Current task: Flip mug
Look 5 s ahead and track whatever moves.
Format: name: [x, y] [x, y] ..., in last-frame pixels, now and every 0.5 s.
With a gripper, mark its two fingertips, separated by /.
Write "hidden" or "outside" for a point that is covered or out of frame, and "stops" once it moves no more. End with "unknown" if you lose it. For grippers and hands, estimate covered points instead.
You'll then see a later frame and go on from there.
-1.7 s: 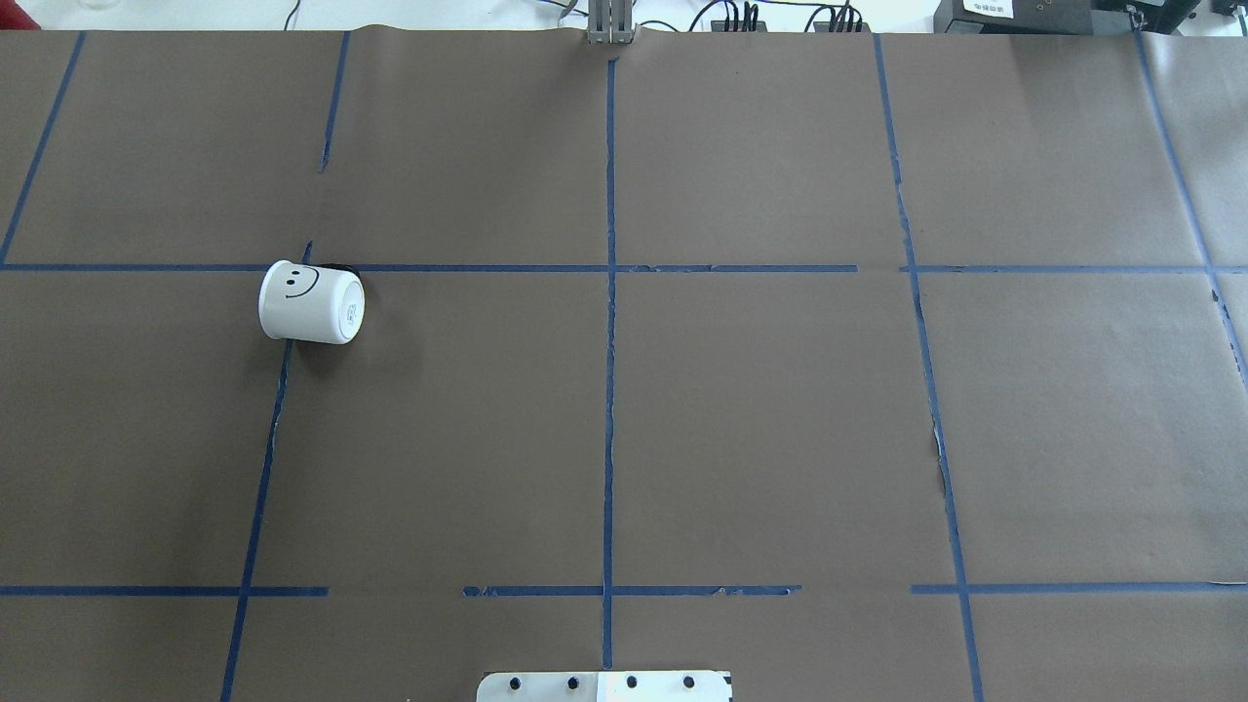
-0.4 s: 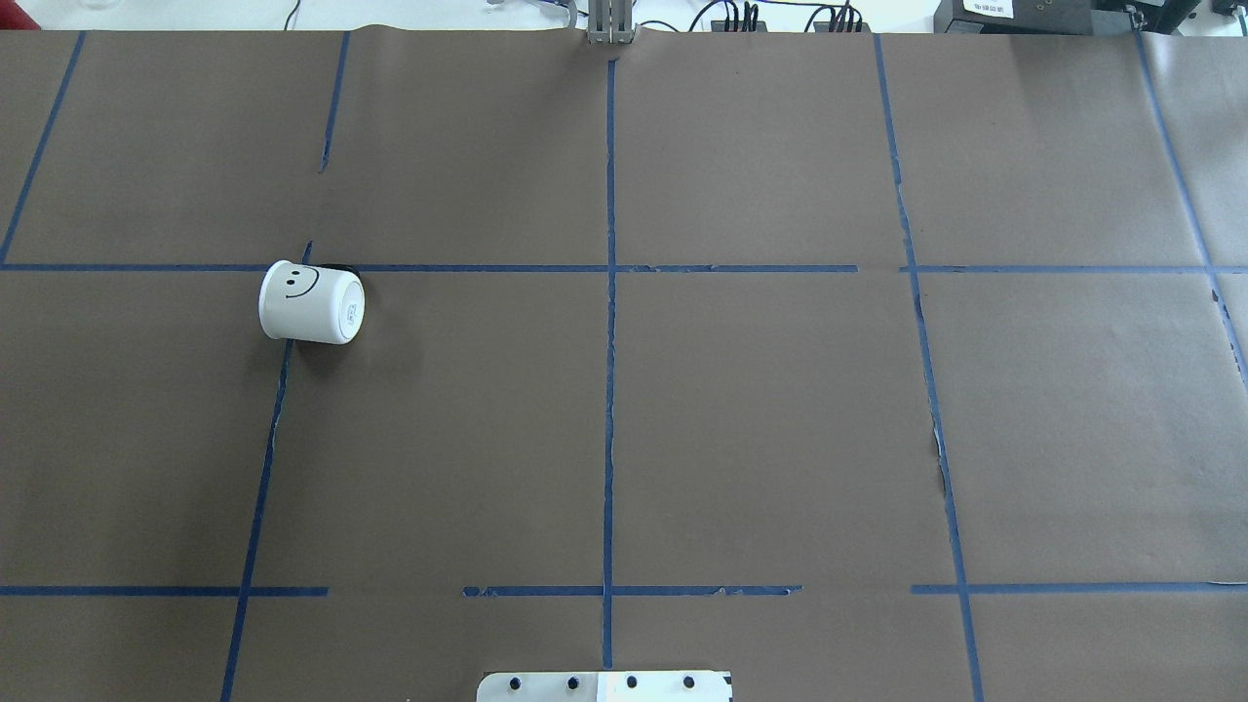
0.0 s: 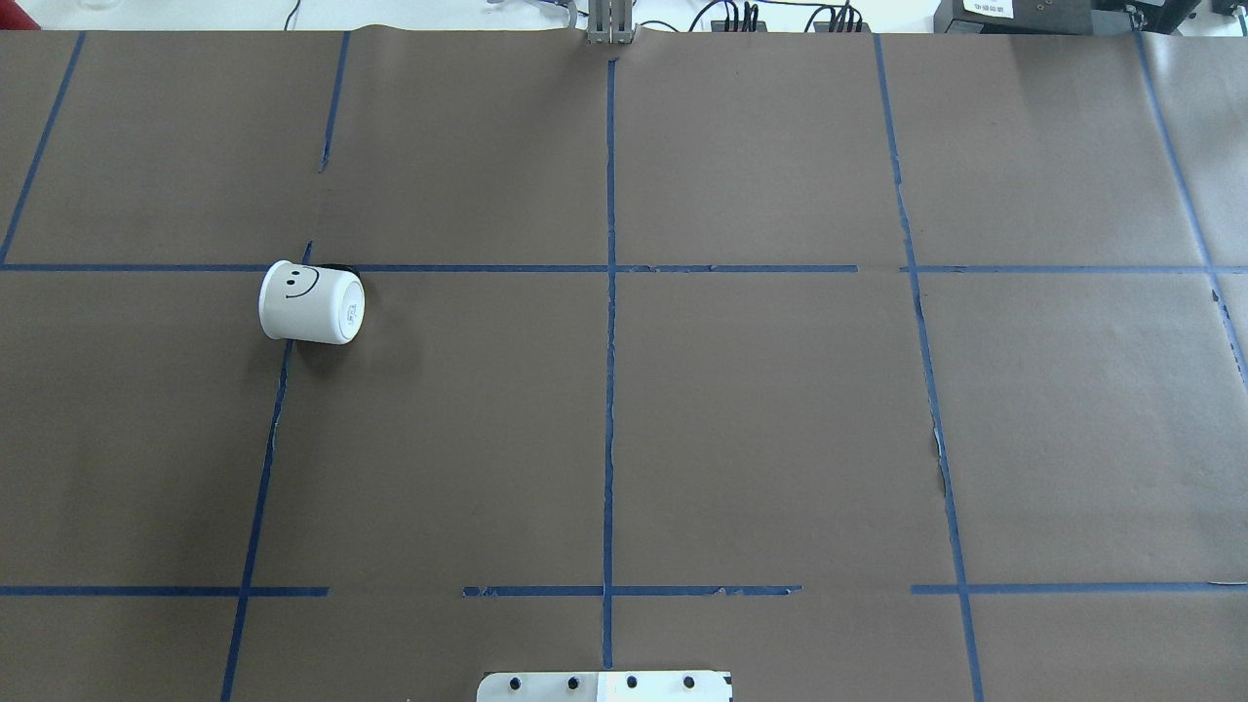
robot's left gripper: outside outside outside/[16, 264] [56, 286]/[94, 256] [129, 267]/[148, 228] [172, 258]/[178, 223] [206, 254]/[202, 213] [231, 287]/[229, 249] [251, 302]/[255, 269] [272, 304]/[279, 276] [295, 293]/[302, 267]

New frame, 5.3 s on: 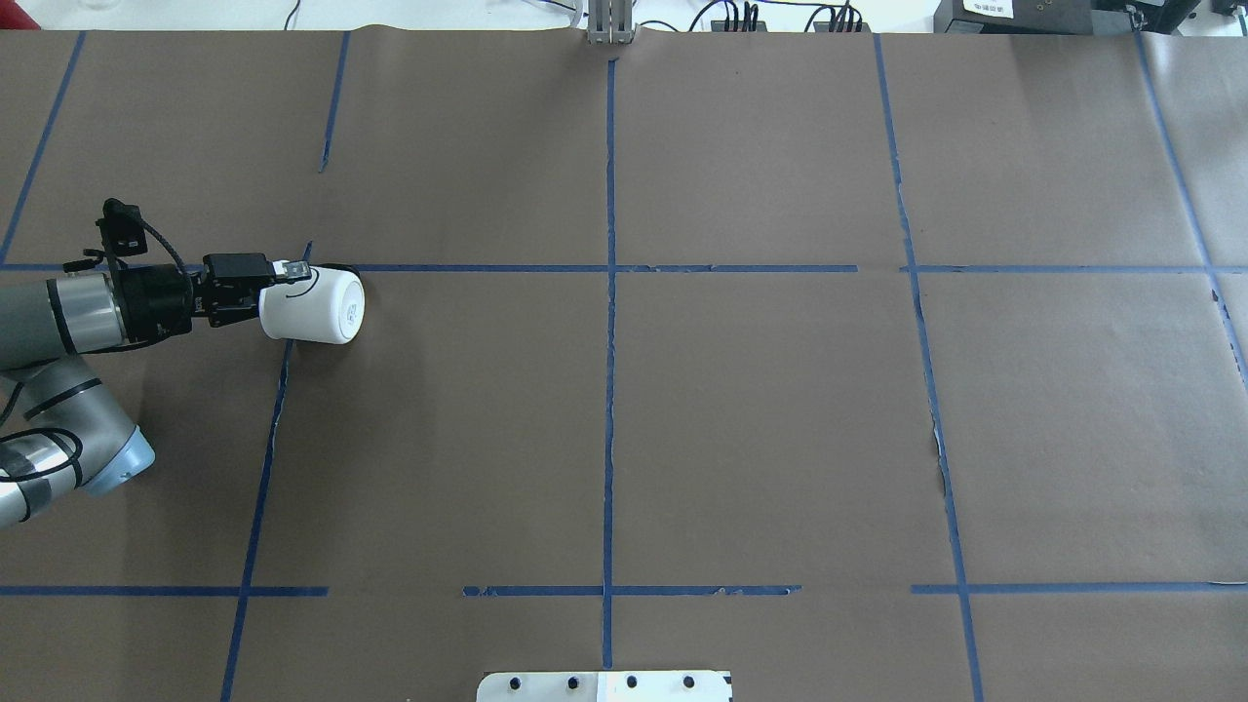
white smiley mug: [312, 302] [329, 283] [347, 265] [393, 250] [482, 241] [535, 253] [569, 276] [591, 291] hidden hidden [606, 312]
robot's left gripper: [303, 290]/[308, 271] [310, 280]/[311, 276] [318, 253]/[318, 250] [391, 209]/[392, 205] [507, 203]/[510, 200] [570, 247]/[575, 245] [610, 281]/[615, 279] [619, 288]/[624, 287] [625, 286]/[630, 285] [627, 299]/[632, 298] [632, 303]/[638, 303]

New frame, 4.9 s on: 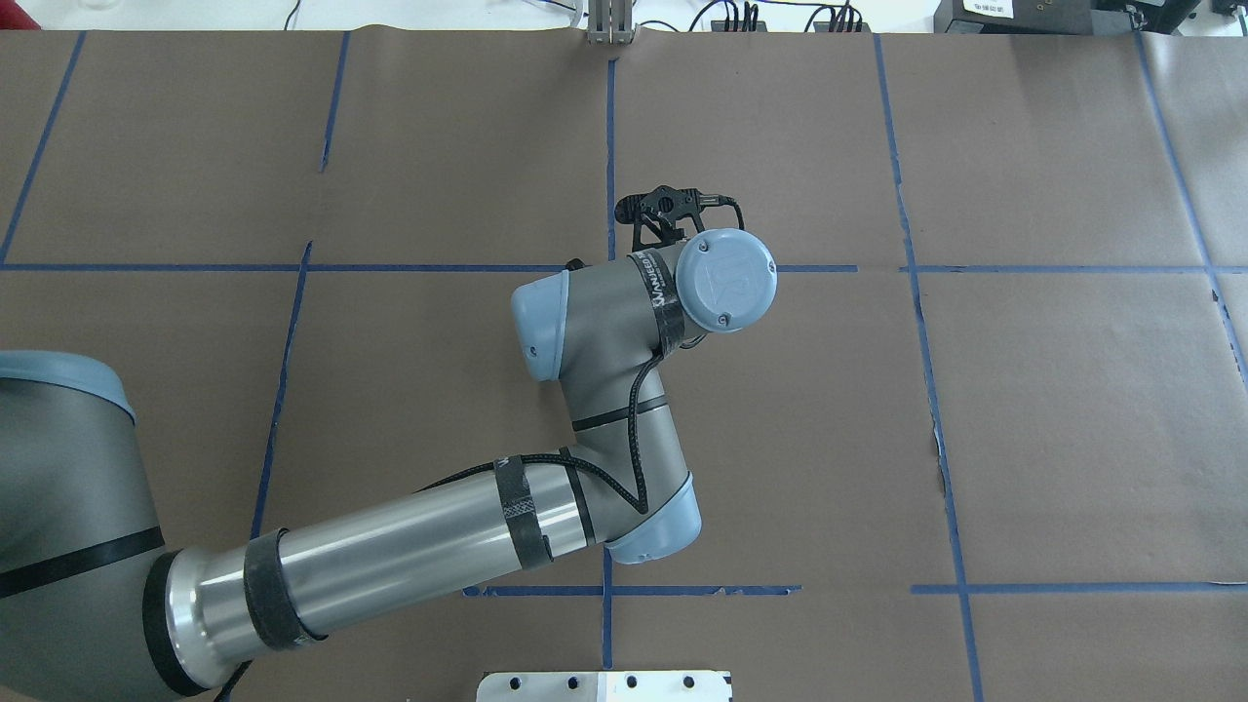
robot's left gripper: [632, 303]/[637, 302] [633, 304]/[640, 303] [614, 302]/[666, 296] [592, 253]/[668, 247] [428, 191]/[513, 195] [118, 146]/[207, 170] outside outside outside outside outside

